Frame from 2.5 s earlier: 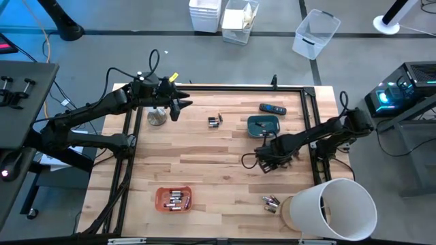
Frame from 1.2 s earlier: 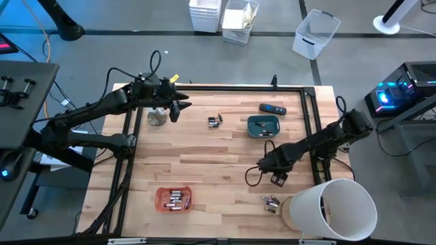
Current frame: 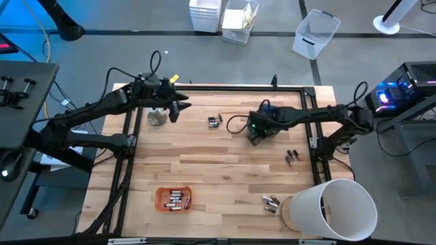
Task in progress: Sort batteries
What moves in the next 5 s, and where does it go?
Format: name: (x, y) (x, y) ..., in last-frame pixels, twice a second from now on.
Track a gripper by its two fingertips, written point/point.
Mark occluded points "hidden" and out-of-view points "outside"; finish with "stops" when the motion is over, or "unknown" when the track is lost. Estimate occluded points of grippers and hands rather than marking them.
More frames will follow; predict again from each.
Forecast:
black battery: (220, 118) (220, 118) hidden (220, 118) hidden hidden hidden hidden (258, 126) stops
robot's left gripper: (188, 98)/(191, 104) (177, 91)/(180, 97) (185, 100)/(185, 104) (185, 101)/(185, 105) (185, 100)/(185, 104) (183, 98)/(184, 101) (183, 97)/(184, 100) stops
robot's right gripper: (259, 133)/(260, 131) (253, 131)/(259, 129) (221, 118)/(226, 115) (219, 119)/(224, 116) (226, 120)/(227, 119) (249, 120)/(250, 119) (263, 131)/(267, 129) (273, 145)/(280, 140) (285, 165)/(291, 160) (286, 165)/(290, 163) (262, 138)/(263, 137)

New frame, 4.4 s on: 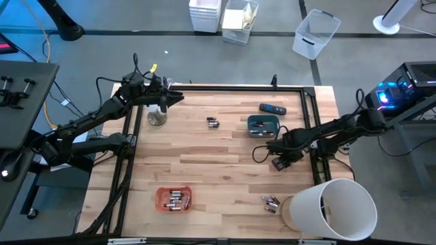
robot's right gripper: (285, 166)/(291, 162) (263, 148)/(264, 147) (265, 129)/(268, 128) (239, 123)/(244, 121) (212, 127)/(215, 122) (210, 132)/(210, 125) (212, 131)/(212, 125) (213, 133)/(213, 127) (214, 132)/(214, 130) (203, 126)/(203, 124) (231, 123)/(231, 121)

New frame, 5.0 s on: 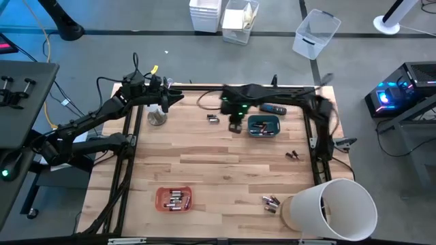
robot's right gripper: (231, 123)/(231, 121) (257, 131)/(257, 131) (254, 144)/(255, 141) (272, 192)/(276, 188) (272, 199)/(277, 194) (276, 202)/(279, 198) (273, 201)/(278, 195) (278, 197)/(284, 190) (279, 196)/(286, 189) (280, 198)/(287, 194) (279, 198)/(281, 197)

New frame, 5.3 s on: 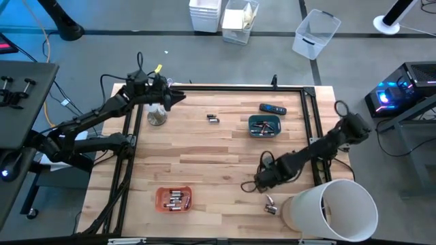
black battery: (211, 116) (211, 116) (211, 116) (211, 116) hidden hidden hidden hidden hidden hidden (267, 127)
dark green battery: (213, 118) (213, 118) (213, 118) (213, 118) hidden hidden hidden (214, 129) stops
silver battery: (214, 120) (214, 120) (214, 120) (214, 120) (214, 120) (214, 124) (215, 129) (215, 133) (215, 137) stops
robot's left gripper: (184, 94)/(186, 97) (185, 89)/(186, 92) (195, 103)/(195, 107) (187, 91)/(187, 91) (189, 93)/(189, 93) (189, 94)/(189, 94) (189, 96)/(189, 96) (190, 96)/(190, 96) stops
robot's right gripper: (270, 182)/(271, 181) (261, 134)/(262, 133) (255, 123)/(260, 121) (213, 117)/(216, 113) (208, 118)/(211, 114) (211, 117)/(213, 115) (217, 122)/(218, 121) (223, 111)/(224, 110) (262, 130)/(263, 129) (266, 129)/(270, 128) (282, 151)/(289, 145)

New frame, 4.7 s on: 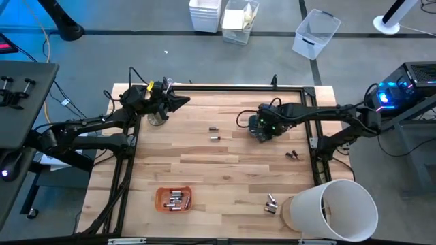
black and copper battery: (290, 157) hidden hidden hidden hidden (260, 125) stops
robot's right gripper: (265, 136)/(272, 133) (287, 157)/(293, 152) (288, 158)/(293, 153) (289, 158)/(290, 157) (269, 128)/(271, 127) (255, 137)/(261, 134) (264, 200)/(268, 194) (265, 215)/(268, 206) (261, 206)/(264, 197) (272, 218)/(274, 210) (272, 215)/(273, 207)

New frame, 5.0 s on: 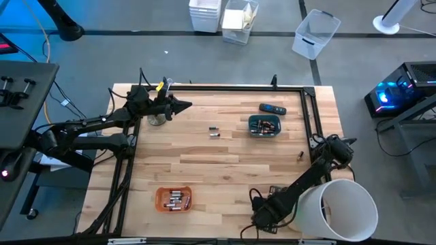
silver battery: hidden hidden (280, 184) (285, 177) (289, 169) (294, 161) stops
silver battery: hidden hidden (277, 196) (279, 188) (282, 180) (285, 171) (288, 161) stops
robot's left gripper: (192, 104)/(192, 104) (192, 105)/(192, 105) (192, 105)/(192, 105) (192, 105)/(192, 105) (192, 105)/(192, 105) (192, 105)/(192, 105) (200, 104)/(200, 104) (189, 85)/(189, 85) (189, 91)/(189, 91) (187, 83)/(187, 83) (189, 83)/(189, 83)
robot's right gripper: (272, 215)/(273, 207) (267, 201)/(267, 199) (259, 188)/(259, 187) (248, 164)/(249, 162) (265, 122)/(266, 121) (260, 126)/(266, 120) (236, 124)/(240, 119) (212, 129)/(214, 122) (215, 131)/(216, 130) (229, 121)/(230, 119) (258, 123)/(259, 123)

